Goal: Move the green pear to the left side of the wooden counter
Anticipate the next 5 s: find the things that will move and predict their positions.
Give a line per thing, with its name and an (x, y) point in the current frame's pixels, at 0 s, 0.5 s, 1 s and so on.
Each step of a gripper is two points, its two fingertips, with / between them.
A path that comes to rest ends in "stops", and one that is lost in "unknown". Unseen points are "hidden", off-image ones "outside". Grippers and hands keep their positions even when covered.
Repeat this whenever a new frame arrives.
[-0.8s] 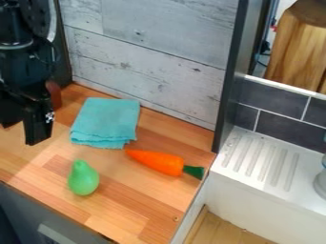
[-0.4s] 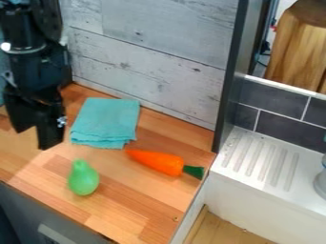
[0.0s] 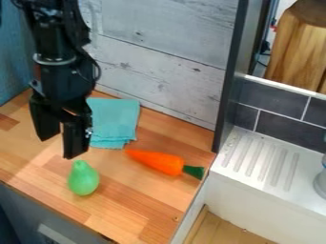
green pear: (84, 179) (84, 179) (84, 179) (77, 169) (71, 158) (39, 144) (0, 144) (0, 139) stops
black robot gripper: (49, 136)/(75, 154) (58, 150)/(84, 170) (66, 164)/(92, 185) (61, 154)/(82, 171) (56, 145)/(72, 157) (25, 131)/(37, 141) (0, 130)/(0, 140) (0, 123)/(0, 132) (0, 109)/(0, 120) (0, 94)/(0, 108) (46, 107)/(58, 125)

